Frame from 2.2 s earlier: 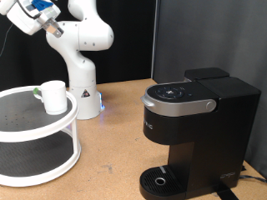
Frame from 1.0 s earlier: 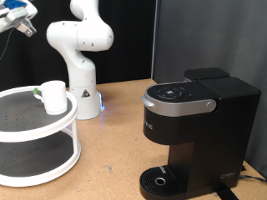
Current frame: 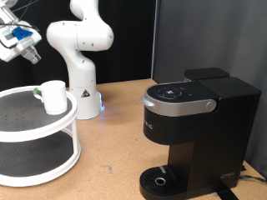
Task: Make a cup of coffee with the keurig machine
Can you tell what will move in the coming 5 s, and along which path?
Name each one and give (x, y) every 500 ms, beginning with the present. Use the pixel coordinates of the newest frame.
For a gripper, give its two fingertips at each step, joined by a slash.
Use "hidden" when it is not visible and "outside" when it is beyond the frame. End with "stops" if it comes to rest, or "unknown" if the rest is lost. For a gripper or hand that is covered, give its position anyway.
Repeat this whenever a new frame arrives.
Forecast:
white mug with green-taped handle: (53, 97) (53, 97) (53, 97) (53, 97) (53, 97) (53, 97) (53, 97) (52, 87) (54, 75) (57, 74) (70, 84)
white robot gripper: (35, 62)/(40, 59) (30, 77)/(39, 72) (26, 86)/(40, 78) (26, 93)/(43, 83) (31, 98)/(46, 86) (34, 97)/(45, 88) (38, 95)/(42, 91) (37, 85)/(40, 82) (38, 73)/(41, 70) (41, 72)/(44, 69) (53, 82)/(56, 79)

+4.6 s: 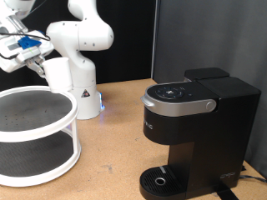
white mug with green-taped handle: (58, 75) (73, 86) (91, 97) (102, 104) (102, 110) (103, 131) (107, 147) (119, 152) (134, 154) (147, 158) (157, 163)
white robot gripper: (42, 73)/(45, 70) (56, 85)/(59, 82) (74, 95)/(77, 92) (85, 101)/(88, 98) (86, 107)/(89, 104) (88, 128)/(91, 125) (91, 144)/(94, 140) (103, 149)/(106, 146) (118, 152)/(122, 148) (132, 156)/(135, 153) (142, 161)/(145, 158)

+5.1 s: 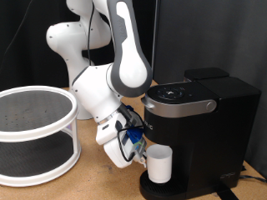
white robot gripper: (144, 162)/(147, 159) (143, 165)/(148, 154) (137, 167)/(144, 148) (121, 159)/(131, 140) (112, 152)/(123, 133) (109, 139)/(120, 121) (105, 126)/(117, 110) (105, 104)/(117, 90) (102, 79)/(114, 68) (113, 69)/(121, 59) (128, 63)/(131, 54)

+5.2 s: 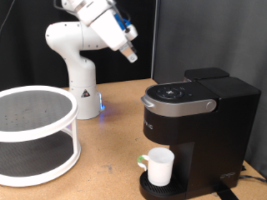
white robot gripper: (134, 60)/(135, 52) (142, 57)/(140, 53) (160, 52)/(146, 45) (173, 60)/(156, 53) (180, 72)/(163, 65) (178, 85)/(167, 80) (173, 91)/(168, 90) (171, 93)/(167, 91) (168, 95)/(165, 92) stops

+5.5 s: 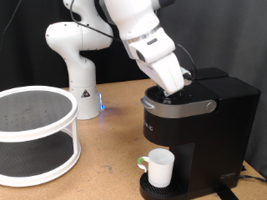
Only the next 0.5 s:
white robot gripper: (167, 95)/(165, 92) (159, 92)/(158, 89)

